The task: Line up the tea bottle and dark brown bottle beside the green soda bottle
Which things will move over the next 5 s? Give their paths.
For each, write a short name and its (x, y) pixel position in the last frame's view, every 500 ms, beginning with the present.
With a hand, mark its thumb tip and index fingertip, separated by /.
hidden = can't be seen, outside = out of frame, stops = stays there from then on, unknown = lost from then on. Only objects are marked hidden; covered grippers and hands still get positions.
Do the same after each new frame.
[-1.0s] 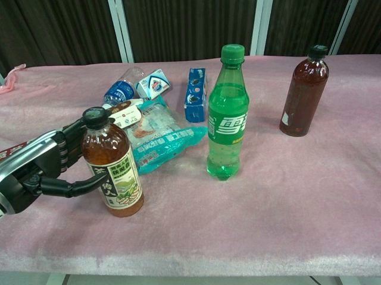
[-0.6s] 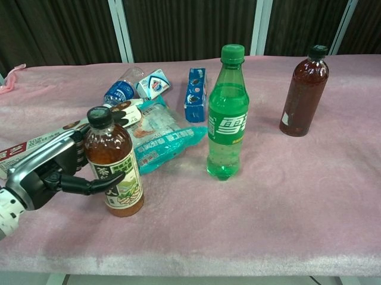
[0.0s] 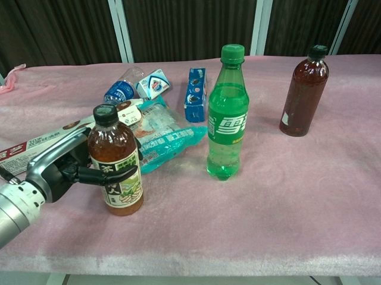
tea bottle with cream label: (117, 163) (138, 134) (169, 121) (174, 125) (175, 131) (174, 133) (170, 134) stops
teal snack bag: (158, 134) (162, 127) (163, 120) stops
clear water bottle with blue label: (123, 88) (123, 88) (113, 90) stops
small white and blue carton: (152, 85) (152, 85) (144, 87) stops
left robot hand: (136, 168)/(129, 130) (158, 138)/(146, 107) (190, 125)/(175, 98) (195, 128)/(179, 103) (196, 134)/(180, 108) (194, 137)/(176, 104) (190, 140)/(169, 91) (158, 136)/(148, 78) (35, 143)/(38, 77) outside outside

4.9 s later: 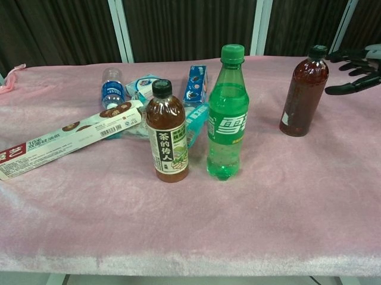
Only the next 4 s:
dark brown bottle: (304, 94) (301, 94) (302, 86) (297, 106) (283, 124) (278, 131) (276, 131) (270, 132) (266, 132)
right robot hand: (326, 90)/(326, 57) (295, 100)/(293, 72) (293, 90)/(293, 67) (288, 111)/(289, 85) (274, 130)/(276, 103) (270, 137)/(271, 108) (272, 139)/(266, 106) (275, 137)/(266, 93) (322, 136)/(306, 78)

